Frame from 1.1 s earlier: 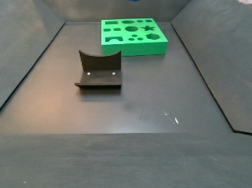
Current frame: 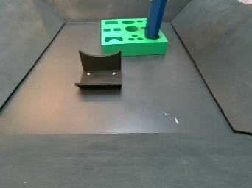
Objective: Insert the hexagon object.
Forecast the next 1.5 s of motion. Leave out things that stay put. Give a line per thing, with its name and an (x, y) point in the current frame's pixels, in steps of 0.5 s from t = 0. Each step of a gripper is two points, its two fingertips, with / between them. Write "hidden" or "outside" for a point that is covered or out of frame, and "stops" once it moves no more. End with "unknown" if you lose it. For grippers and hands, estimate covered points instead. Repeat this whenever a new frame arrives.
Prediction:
blue hexagonal peg: (156, 16) (156, 16) (160, 18) (157, 21)
robot gripper: (151, 1)/(168, 2) (151, 3)/(168, 4) (154, 9)/(170, 10) (149, 17)/(166, 18)

